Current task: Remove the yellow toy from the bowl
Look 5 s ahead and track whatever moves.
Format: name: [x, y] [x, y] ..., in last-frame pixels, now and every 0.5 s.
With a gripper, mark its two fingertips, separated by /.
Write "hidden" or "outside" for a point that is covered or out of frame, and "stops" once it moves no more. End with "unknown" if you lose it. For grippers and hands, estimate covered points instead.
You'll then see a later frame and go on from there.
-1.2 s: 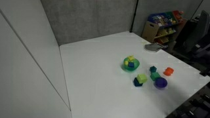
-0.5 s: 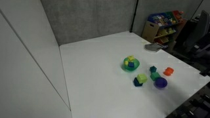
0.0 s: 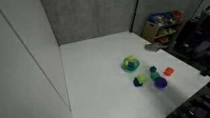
gripper: [191, 49]/[183, 51] [178, 47]/[169, 49] [163, 46]/[154, 48] [153, 49]/[144, 52] [149, 51]/[140, 54] [148, 51]/[140, 54] [144, 52]/[136, 55] [138, 54]/[131, 57] [134, 55]/[128, 58] [131, 56]/[128, 57] [131, 56]/[128, 57]

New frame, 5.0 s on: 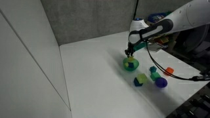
yellow star toy: [131, 59] [132, 59] [131, 57] [132, 53] [138, 53] [144, 57] [144, 63] [138, 67] stops
gripper: [131, 56]/[128, 57] [130, 56]/[130, 57] [130, 55]/[129, 55] [130, 50]/[130, 50] [136, 49]/[136, 50] [144, 53]/[143, 53] [150, 55]/[147, 56] [153, 52]/[146, 55] [154, 50]/[147, 53] [159, 48]/[151, 52] [170, 43]/[161, 47]

